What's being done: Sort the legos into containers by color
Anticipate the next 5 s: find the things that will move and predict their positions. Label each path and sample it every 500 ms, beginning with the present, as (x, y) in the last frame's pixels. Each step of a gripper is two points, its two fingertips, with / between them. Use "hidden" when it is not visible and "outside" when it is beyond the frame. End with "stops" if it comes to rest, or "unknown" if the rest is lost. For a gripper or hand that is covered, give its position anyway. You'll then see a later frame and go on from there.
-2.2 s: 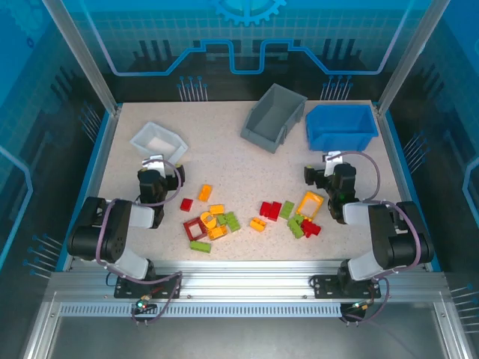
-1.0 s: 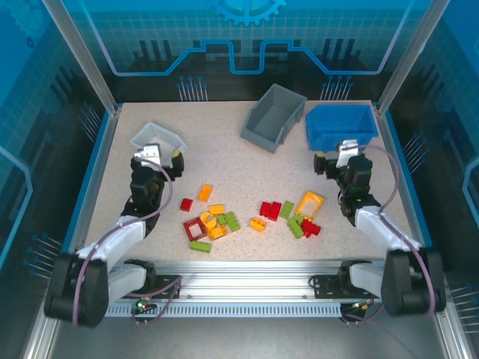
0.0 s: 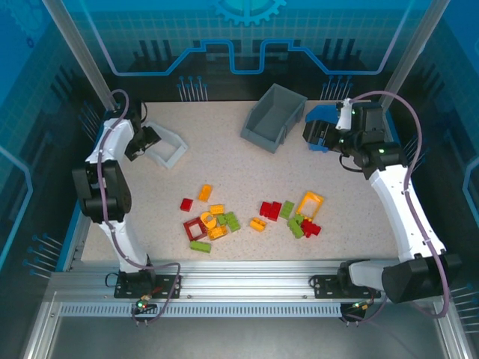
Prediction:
white plastic bin: (159, 144) (159, 145) (177, 146) (198, 144) (208, 145) (208, 149) (207, 154) stops
gray plastic bin: (274, 117) (274, 117) (274, 117) (273, 118) (264, 132) (253, 143) (249, 140) stops
blue plastic bin: (341, 127) (341, 127) (341, 127) (341, 127) (341, 127) (341, 127) (341, 127) (341, 127) (341, 127) (340, 126) (326, 134)
robot's left gripper: (136, 156)/(152, 144) (144, 156)/(154, 150) (159, 150)/(161, 148) (184, 146)/(185, 146) (193, 143)/(194, 143) (190, 153)/(191, 153) (190, 154)/(191, 154) (184, 148)/(198, 145) (240, 148)/(259, 149) (271, 159)/(290, 166) (263, 158)/(282, 165)
robot's right gripper: (307, 129)/(328, 135) (298, 126)/(316, 132) (285, 113)/(300, 119) (280, 121)/(292, 126) (280, 129)/(283, 130) (272, 145)/(275, 145) (266, 137)/(269, 137) (280, 127)/(296, 130) (342, 125)/(352, 141) (338, 128)/(344, 139) (344, 139)/(346, 141)

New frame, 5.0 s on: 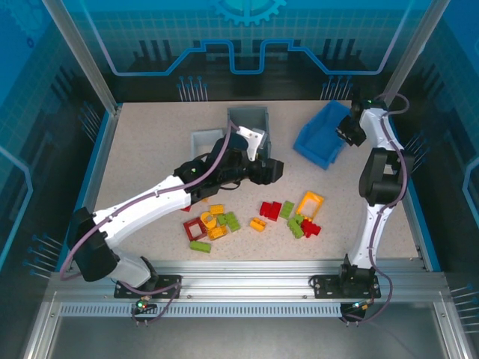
blue plastic bin: (325, 135) (316, 138) (306, 142) (297, 145) stops
orange lego window frame: (309, 206) (309, 206) (309, 206) (309, 206) (309, 206) (309, 206) (305, 192) (297, 159) (291, 142) (290, 140) (288, 145)
robot's left gripper: (262, 158)/(281, 165) (243, 166)/(263, 172) (241, 172)/(261, 177) (242, 173)/(262, 178) (260, 198)/(278, 206) (271, 215)/(288, 224) (270, 213)/(287, 222) (254, 186)/(274, 191) (250, 171)/(271, 175) (255, 169)/(276, 173) (213, 181)/(233, 178)
robot's right gripper: (343, 139)/(346, 141) (323, 138)/(326, 138) (316, 143)/(320, 143) (307, 142)/(318, 144) (323, 166)/(336, 172) (314, 201)/(322, 206) (320, 205)/(320, 205) (313, 151)/(313, 152) (300, 140)/(300, 140) (295, 137)/(300, 138) (291, 125)/(303, 125)

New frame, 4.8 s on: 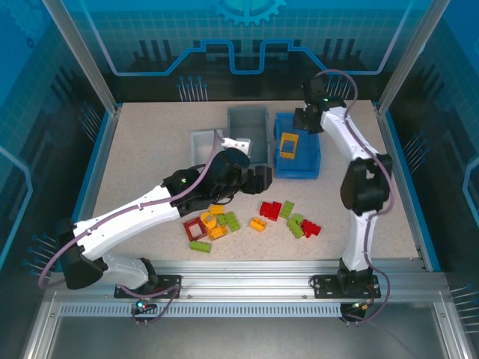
red lego window frame: (195, 229) (195, 229) (195, 229) (193, 228) (223, 178) (252, 134) (251, 129) (254, 142) stops
robot's left gripper: (245, 169)/(267, 172) (180, 218)/(197, 213) (181, 231)/(191, 227) (185, 229)/(187, 228) (202, 172)/(204, 171) (244, 132)/(246, 131) (244, 130)/(245, 130) (243, 134)/(252, 133) (213, 129)/(228, 125) (183, 233)/(196, 223) (187, 255)/(197, 238)
robot's right gripper: (298, 124)/(308, 125) (250, 208)/(261, 201) (245, 234)/(256, 225) (244, 233)/(255, 224) (264, 183)/(279, 180) (279, 149)/(293, 151) (271, 146)/(285, 148) (270, 149)/(285, 151) (271, 162)/(286, 160) (228, 235)/(240, 218) (224, 238)/(236, 222)

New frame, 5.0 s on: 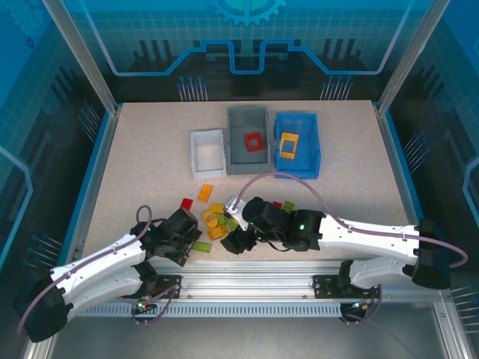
long green lego brick: (200, 246) (201, 246) (202, 232) (208, 160) (213, 156) (216, 155) (216, 155) (216, 155) (216, 155) hidden hidden
small rounded orange lego brick: hidden hidden hidden (257, 224) (257, 224) (257, 224) hidden hidden hidden hidden (300, 149)
robot's left gripper: (187, 255)/(197, 238) (198, 250)/(204, 237) (201, 232)/(203, 227) (206, 160)/(210, 156) (207, 154)/(218, 150) (205, 151)/(220, 147) (198, 217)/(212, 215) (192, 220)/(206, 217) (199, 213)/(213, 210) (241, 181)/(255, 180) (269, 156)/(285, 158)
robot's right gripper: (224, 238)/(236, 222) (226, 237)/(238, 222) (230, 225)/(243, 212) (237, 186)/(254, 179) (239, 178)/(256, 173) (261, 188)/(278, 185) (250, 228)/(265, 217) (252, 230)/(261, 221) (256, 213)/(262, 208) (295, 144)/(303, 144) (296, 140)/(306, 141)

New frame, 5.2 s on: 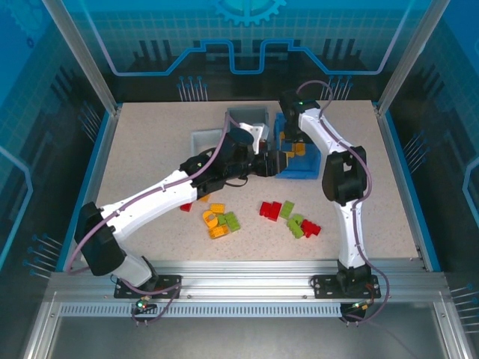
small red lego brick: (186, 204) (186, 204) (186, 204) hidden (187, 205) (188, 205) (188, 203) hidden (248, 153) stops
robot's left gripper: (269, 157)/(285, 159) (208, 184)/(224, 178) (179, 200)/(194, 191) (178, 207)/(195, 204) (179, 205)/(194, 202) (183, 207)/(192, 204) (204, 176)/(213, 175) (248, 151)/(256, 151) (241, 152)/(256, 152) (219, 145)/(237, 142) (192, 189)/(208, 186)
robot's right gripper: (295, 140)/(307, 141) (276, 135)/(293, 134) (224, 215)/(236, 201) (221, 212)/(234, 200) (223, 212)/(235, 200) (222, 211)/(235, 199) (251, 183)/(267, 178) (271, 168)/(288, 166) (275, 173)/(292, 172) (279, 183)/(296, 182) (265, 197)/(281, 196)

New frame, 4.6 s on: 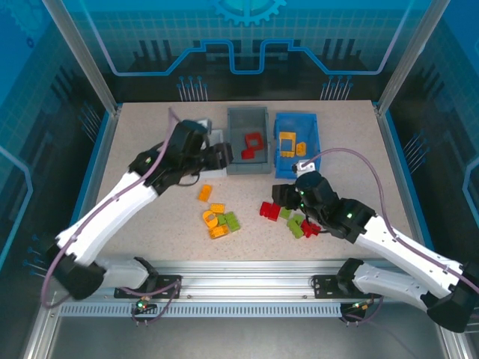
rectangular orange lego brick: (205, 193) (205, 193) (205, 193) hidden hidden hidden hidden (292, 157) (293, 162) stops
robot's left gripper: (211, 155)/(229, 152) (194, 191)/(210, 188) (171, 199)/(186, 195) (155, 205)/(172, 198) (155, 206)/(171, 199) (158, 205)/(174, 199) (201, 187)/(217, 183) (254, 190)/(271, 193) (255, 191)/(272, 194) (250, 196)/(266, 200) (257, 220)/(272, 224)
robot's right gripper: (277, 186)/(294, 185) (265, 200)/(281, 201) (240, 205)/(260, 203) (194, 200)/(218, 195) (196, 196)/(213, 195) (201, 198)/(208, 196) (273, 155)/(282, 156) (291, 157)/(299, 158) (287, 158)/(301, 160) (292, 144)/(307, 145) (305, 220)/(320, 220)

